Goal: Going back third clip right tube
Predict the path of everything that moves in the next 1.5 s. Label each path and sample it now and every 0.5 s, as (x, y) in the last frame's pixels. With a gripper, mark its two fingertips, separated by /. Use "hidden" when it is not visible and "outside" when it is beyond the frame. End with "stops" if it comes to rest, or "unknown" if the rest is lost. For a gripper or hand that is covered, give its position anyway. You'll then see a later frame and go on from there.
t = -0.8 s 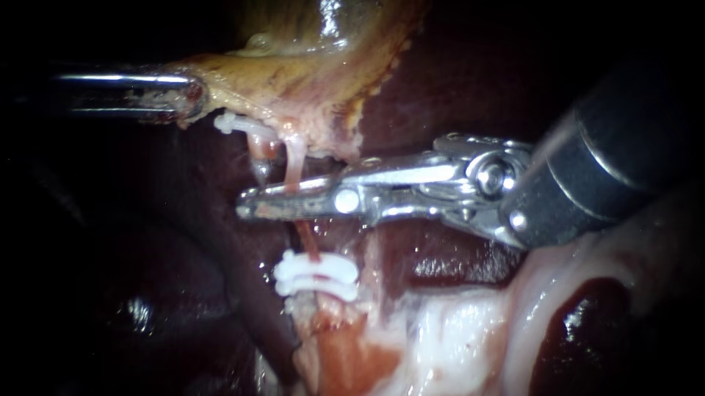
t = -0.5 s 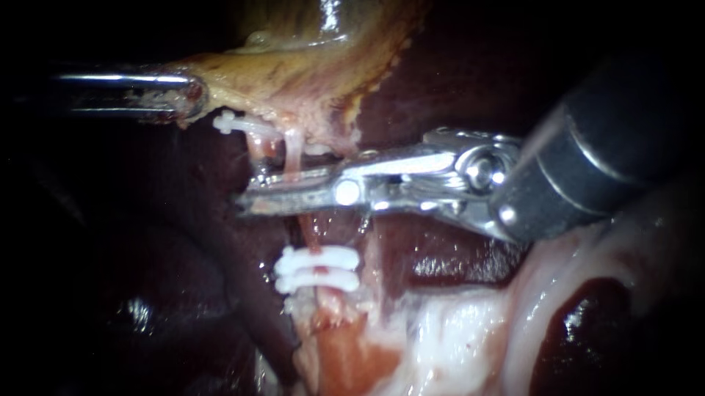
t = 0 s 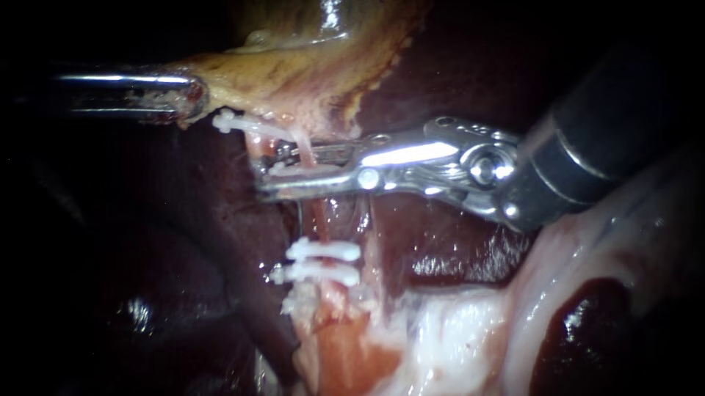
white surgical clip: (300, 171) (304, 174) (318, 179) (340, 184)
yellow gallbladder: (312, 63) (311, 63) (320, 67) (336, 72)
thin red tissue tube: (316, 206) (317, 206) (328, 210) (347, 218)
left gripper: (203, 86)/(198, 112) (201, 88)/(197, 115) (229, 105)/(225, 129) (278, 132)/(273, 152)
right gripper: (264, 161)/(261, 194) (359, 172)/(356, 234) (411, 179)/(410, 252) (436, 181)/(436, 255)

